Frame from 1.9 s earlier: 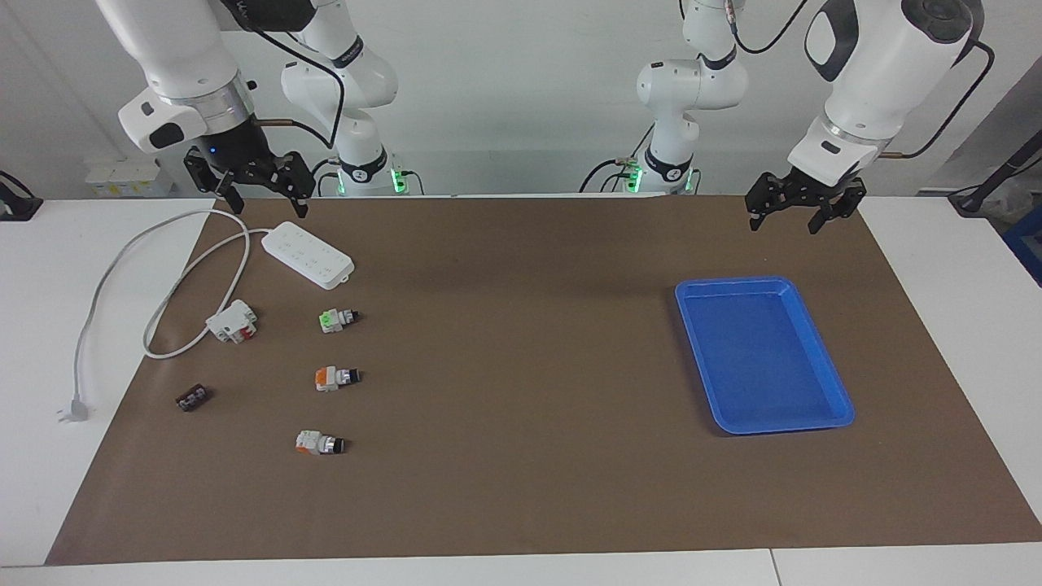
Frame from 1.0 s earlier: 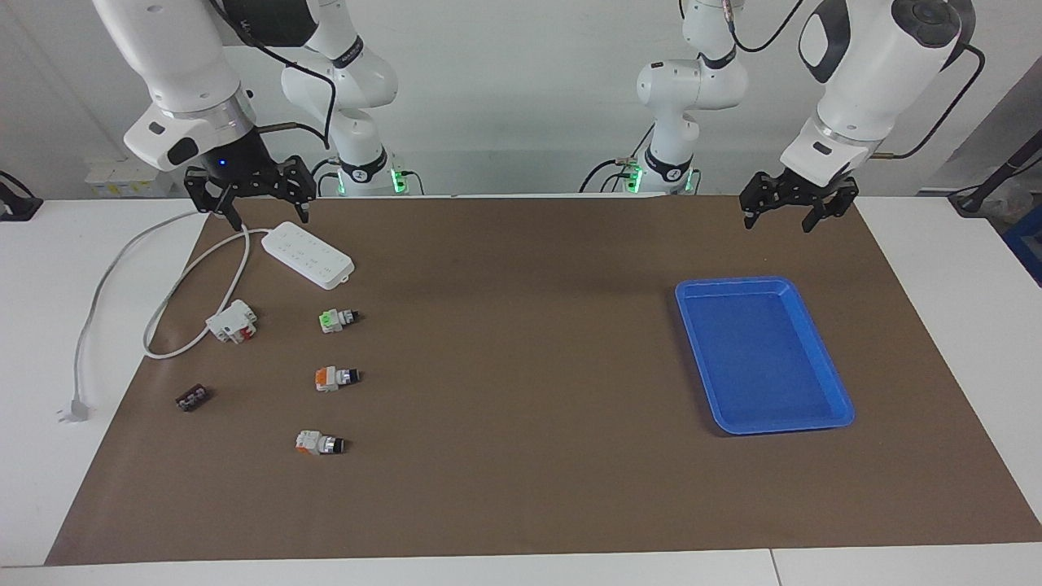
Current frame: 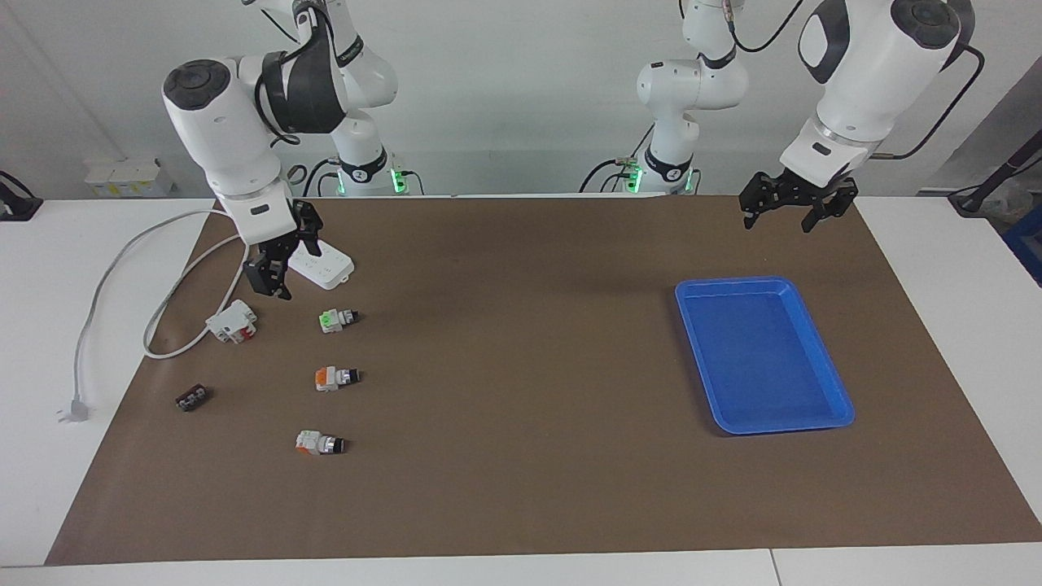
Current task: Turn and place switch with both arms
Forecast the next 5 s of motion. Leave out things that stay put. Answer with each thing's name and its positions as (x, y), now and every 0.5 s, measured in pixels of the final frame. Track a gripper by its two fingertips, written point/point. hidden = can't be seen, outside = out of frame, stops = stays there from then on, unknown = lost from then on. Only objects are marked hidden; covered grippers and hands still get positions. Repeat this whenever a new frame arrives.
green-topped rotary switch: (337, 319) (337, 319) (337, 319) (337, 319) (337, 319) (337, 319) (345, 318) (380, 308) (429, 280) (477, 251) (500, 232)
robot's left gripper: (752, 224)/(807, 227) (748, 223)/(801, 226) (744, 220)/(797, 223) (742, 220)/(795, 222) (744, 220)/(796, 222) (744, 221)/(797, 224) (729, 223)/(778, 227) (677, 236)/(715, 247) (604, 235)/(635, 254) (546, 226)/(571, 247) (519, 222)/(536, 239)
robot's right gripper: (287, 296)/(315, 256) (316, 330)/(321, 289) (333, 342)/(332, 303) (336, 341)/(331, 306) (332, 338)/(326, 305) (336, 334)/(333, 313) (340, 333)/(338, 318) (375, 325)/(375, 310) (430, 301)/(430, 286) (475, 269)/(475, 254) (498, 251)/(497, 236)

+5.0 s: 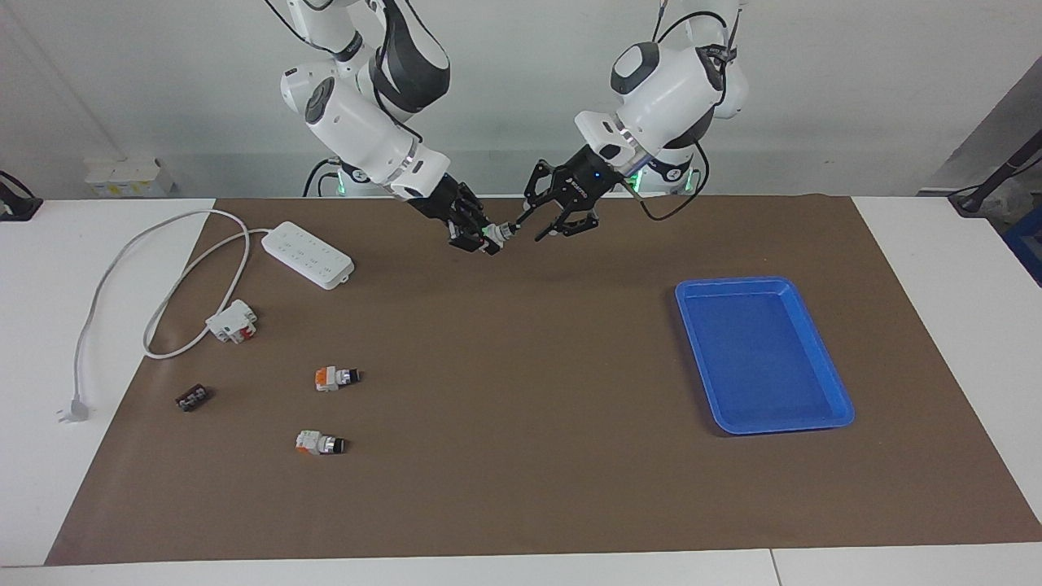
robot's left gripper: (519, 221)/(537, 238) (519, 228)/(535, 243) (514, 218)/(527, 234) (511, 214)/(522, 228) (525, 211)/(538, 227) (523, 210)/(536, 227) (515, 211)/(528, 227) stops

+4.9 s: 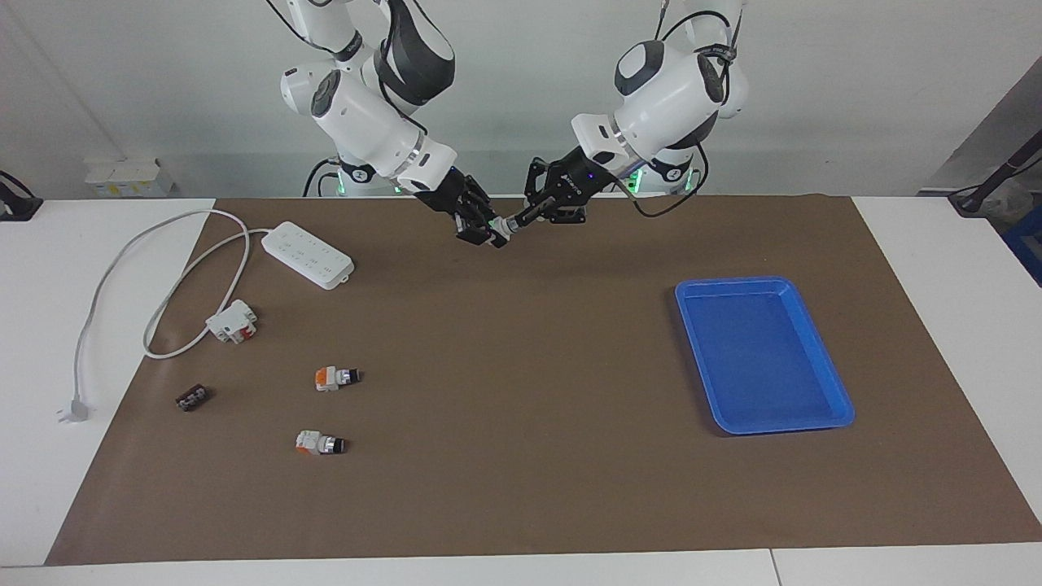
green-topped rotary switch: (505, 226) (505, 227) (504, 228) (503, 228) (502, 230) (502, 230) (502, 231) (507, 239) (529, 256) (575, 274) (650, 290)
robot's left gripper: (519, 218)/(523, 222) (518, 218)/(522, 221) (519, 221)/(522, 221) (519, 223)/(521, 221) (520, 226)/(520, 222) (521, 227)/(520, 222) (522, 228)/(520, 223) (523, 229)/(520, 224) (541, 245)/(539, 240) (584, 262)/(583, 258) (671, 281)/(673, 278)
robot's right gripper: (504, 244)/(504, 229) (504, 244)/(504, 229) (503, 245)/(503, 230) (503, 246)/(503, 231) (501, 247)/(502, 232) (501, 248)/(502, 233) (502, 249)/(502, 234) (502, 250)/(503, 232) (500, 252)/(501, 218) (456, 276)/(462, 242) (407, 294)/(422, 257)

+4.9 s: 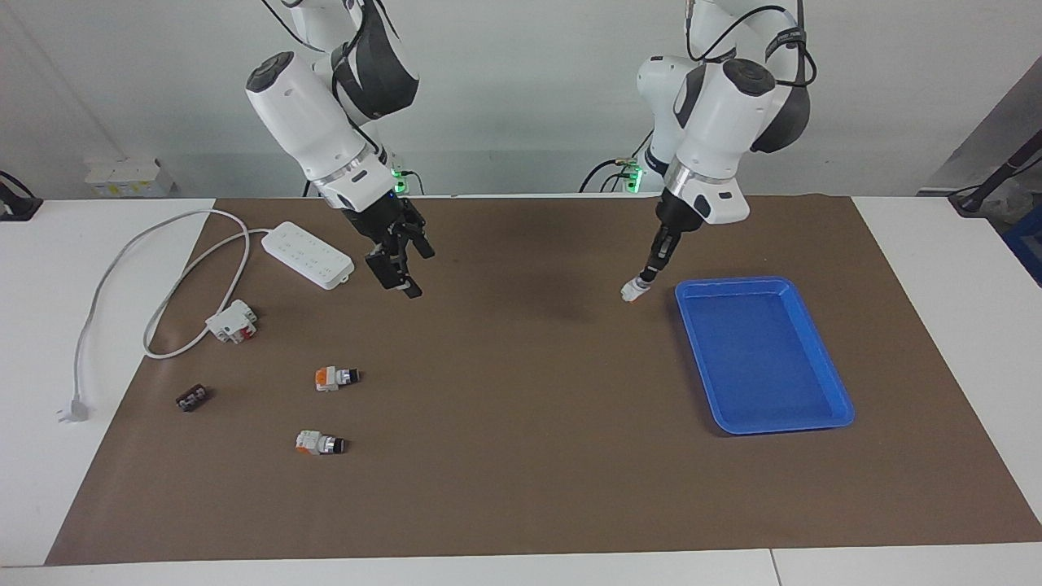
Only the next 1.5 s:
green-topped rotary switch: (635, 288) (708, 299) (742, 302) (752, 311)
robot's left gripper: (650, 277)/(651, 274) (738, 288)/(741, 286) (755, 294)/(761, 293) (758, 287)/(792, 281)
robot's right gripper: (415, 295)/(429, 259) (365, 287)/(404, 251) (310, 281)/(372, 262) (275, 260)/(338, 256)

